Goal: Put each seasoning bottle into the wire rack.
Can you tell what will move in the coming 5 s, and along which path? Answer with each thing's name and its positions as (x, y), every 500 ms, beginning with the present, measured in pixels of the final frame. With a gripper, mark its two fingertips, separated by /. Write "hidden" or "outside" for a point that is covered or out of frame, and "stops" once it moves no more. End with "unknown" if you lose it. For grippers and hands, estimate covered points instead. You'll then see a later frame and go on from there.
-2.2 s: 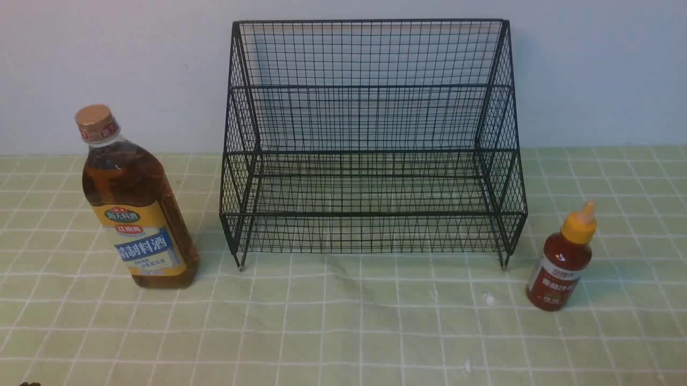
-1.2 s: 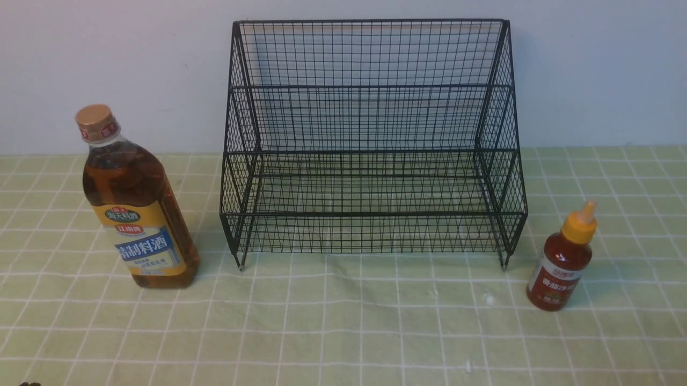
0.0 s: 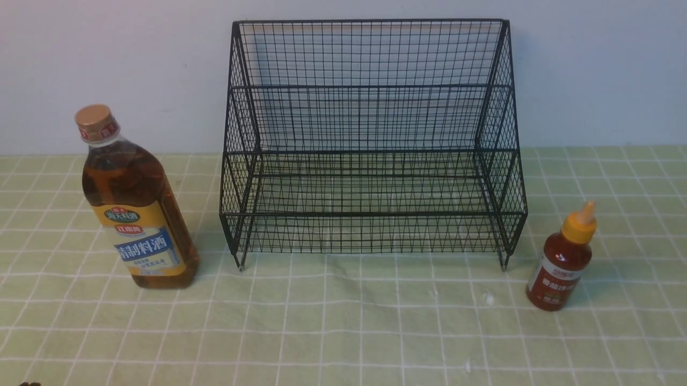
red sauce bottle with yellow cap: (561, 261) (561, 261) (561, 261) (570, 262) (559, 139) (522, 122) (493, 175) (486, 190) stops
right gripper: outside outside outside (573, 233)/(604, 216) (574, 103)/(604, 89) (534, 88)/(561, 73) (494, 146)/(521, 133) outside outside outside outside

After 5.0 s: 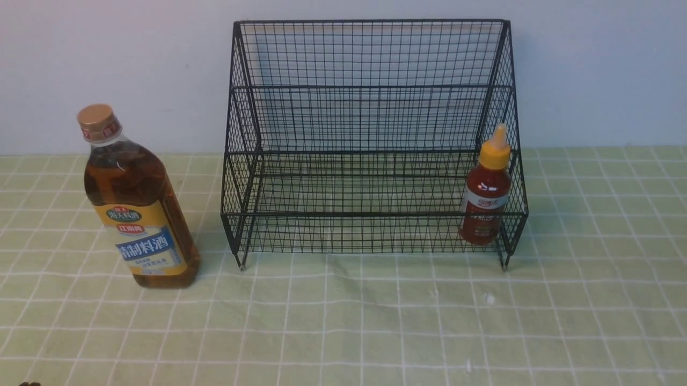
large amber cooking wine bottle: (135, 204) (135, 204) (135, 204) (135, 204) (135, 204) (135, 204) (135, 204) (135, 204) (134, 199) (138, 130) (187, 43)
left gripper: (25, 384)/(25, 384) (25, 384)/(25, 384) (25, 384)/(25, 384) (25, 384)/(25, 384) (25, 384)/(25, 384) outside outside outside (80, 106)/(131, 112) (90, 104)/(124, 105) outside

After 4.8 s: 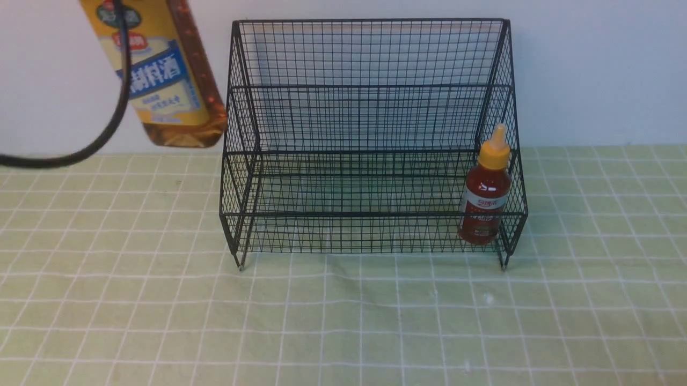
large amber cooking wine bottle: (147, 38) (247, 51) (279, 99) (285, 118) (291, 120) (298, 120) (306, 120) stops
left gripper: outside outside (268, 21)/(298, 24) (270, 29)/(299, 32) outside outside outside outside outside outside (24, 383)/(35, 383)

